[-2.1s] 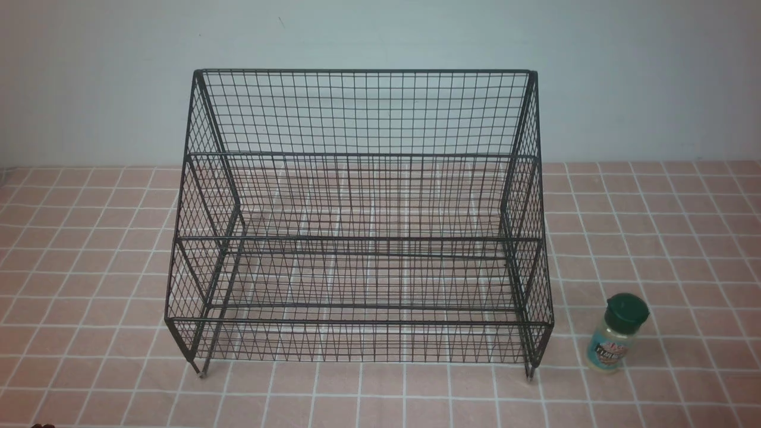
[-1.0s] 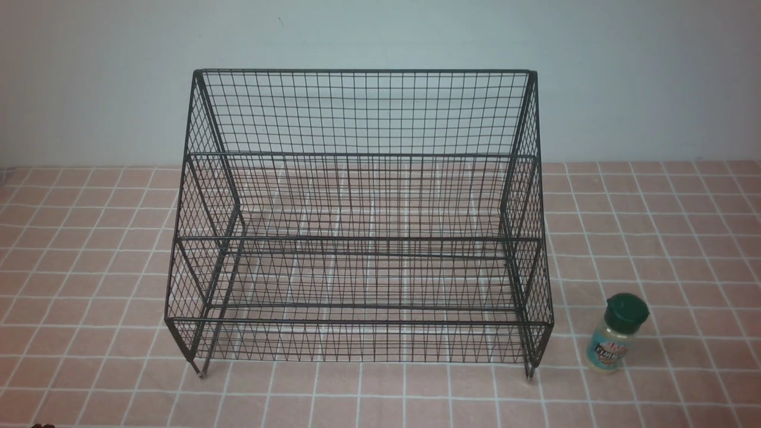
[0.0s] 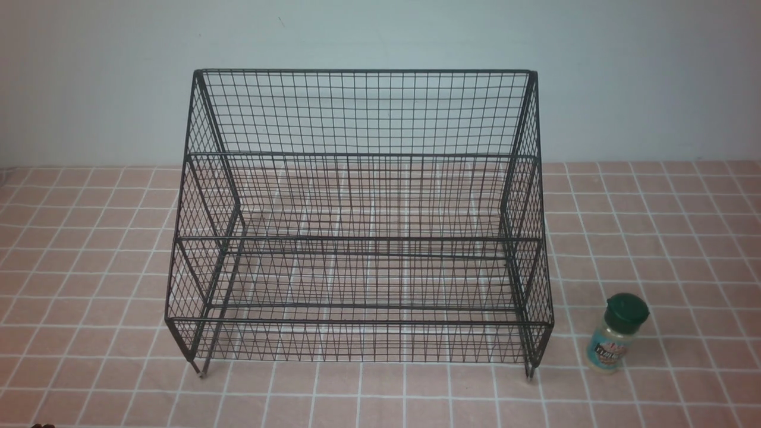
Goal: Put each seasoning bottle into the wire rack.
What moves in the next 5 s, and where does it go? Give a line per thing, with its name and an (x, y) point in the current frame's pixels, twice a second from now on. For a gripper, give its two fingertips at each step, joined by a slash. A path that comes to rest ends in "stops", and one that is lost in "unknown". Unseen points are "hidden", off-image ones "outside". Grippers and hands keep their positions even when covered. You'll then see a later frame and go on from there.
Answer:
seasoning bottle with green cap: (617, 333) (617, 333) (617, 333) (617, 333) (616, 312) (614, 261) (611, 209) (578, 197) (499, 245) (467, 280) (458, 300)
robot's right gripper: outside (729, 214)/(733, 214) (631, 286)/(673, 278) (606, 305)/(660, 297) (598, 315)/(640, 310) (616, 276)/(647, 269) (685, 109)/(725, 94) (553, 186)/(573, 168) (451, 232)/(481, 213) (448, 258)/(478, 241) (435, 282)/(465, 269)

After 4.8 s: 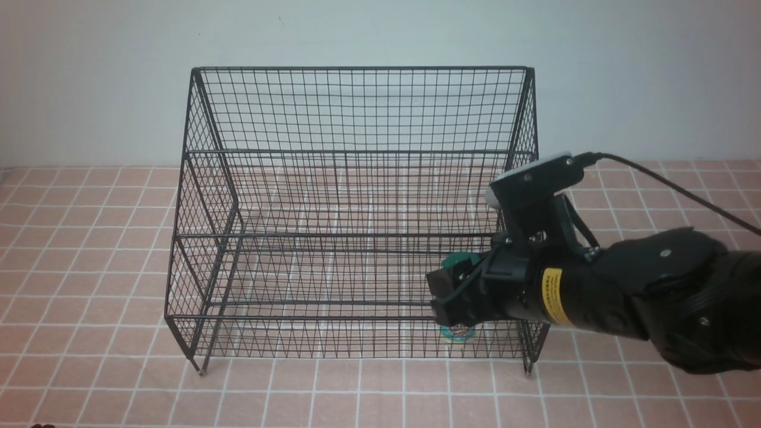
robot's right gripper: (436, 282)/(465, 268) (430, 286)/(465, 270) (439, 222)/(485, 203) (637, 70)/(638, 69) outside (740, 175)/(740, 175) outside (760, 69)/outside outside outside outside

